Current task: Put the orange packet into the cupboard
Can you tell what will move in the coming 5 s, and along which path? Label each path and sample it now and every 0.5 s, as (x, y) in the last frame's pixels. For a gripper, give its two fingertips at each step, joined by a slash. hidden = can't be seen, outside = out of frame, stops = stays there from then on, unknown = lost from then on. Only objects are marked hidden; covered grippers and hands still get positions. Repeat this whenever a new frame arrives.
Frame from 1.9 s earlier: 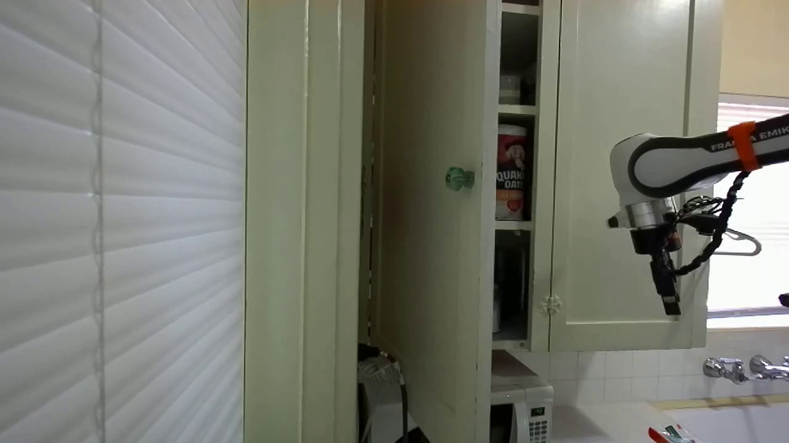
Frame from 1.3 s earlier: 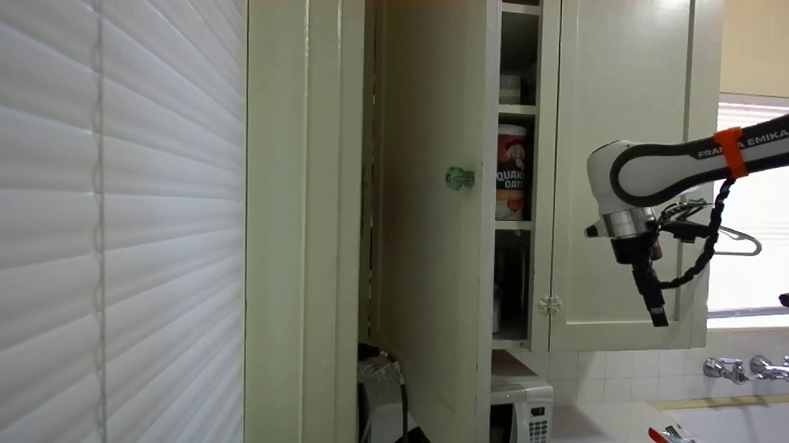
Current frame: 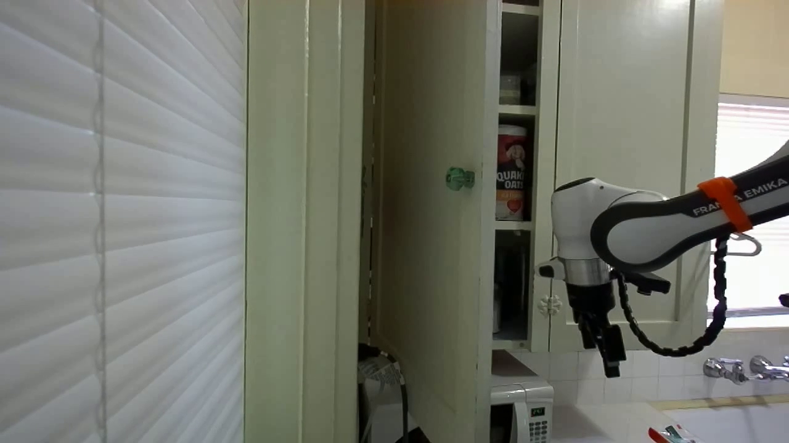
gripper: (591, 348)/(612, 374) (556, 348)/(580, 381) (540, 374)/(566, 413) (528, 404)/outside (536, 417)/outside (532, 415)/outside (528, 441)/outside outside outside outside outside

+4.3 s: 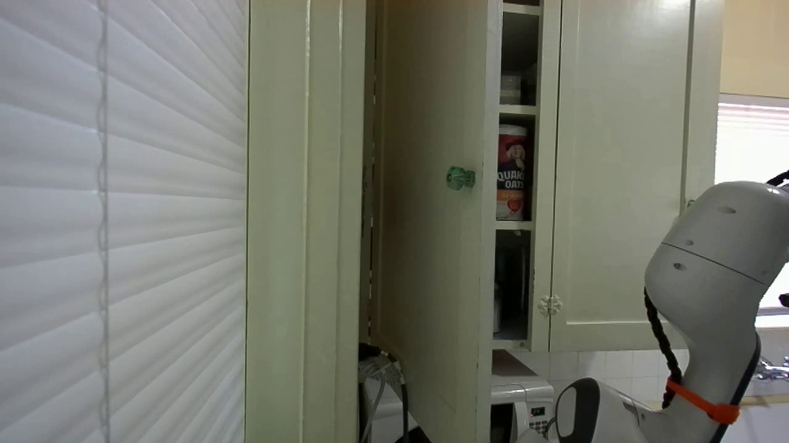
orange packet: hidden hidden hidden hidden hidden hidden hidden hidden hidden (505, 441) (518, 412)
gripper: outside outside outside outside outside outside outside outside outside outside (539, 391)/(539, 392)

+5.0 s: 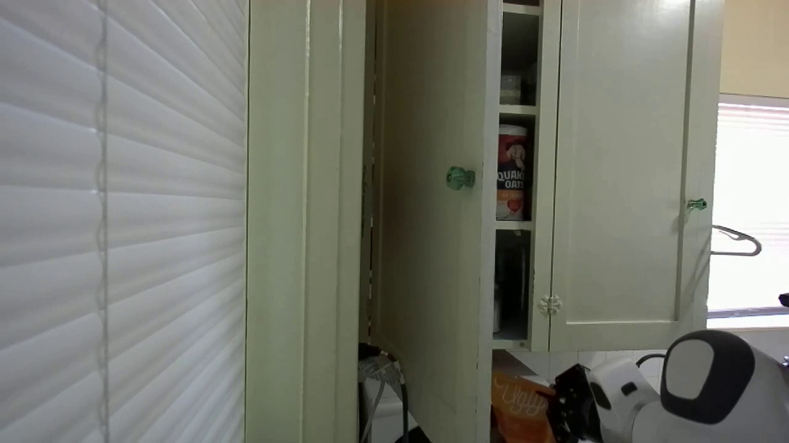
orange packet: (518, 412) (518, 320) (517, 270) (517, 224) (515, 164) (511, 106) (510, 91) (509, 59) (507, 60) hidden hidden
gripper: (539, 391)/(539, 392) (539, 304)/(539, 304) (540, 279)/(539, 280) (533, 230)/(533, 230) (535, 135)/(534, 135) (529, 90)/(528, 91) (525, 68)/(524, 69) (528, 30)/(527, 31) (509, 37)/(509, 38) (495, 54)/(493, 56) (502, 40)/(483, 58)

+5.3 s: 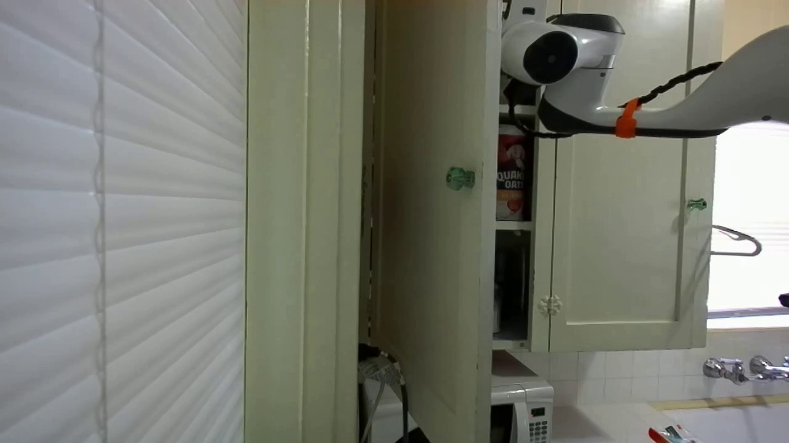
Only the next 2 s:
gripper: (508, 26)/(479, 51) (522, 2)/(485, 26) (548, 20)/(514, 41) (569, 70)/(545, 87) (611, 163)/(598, 180)

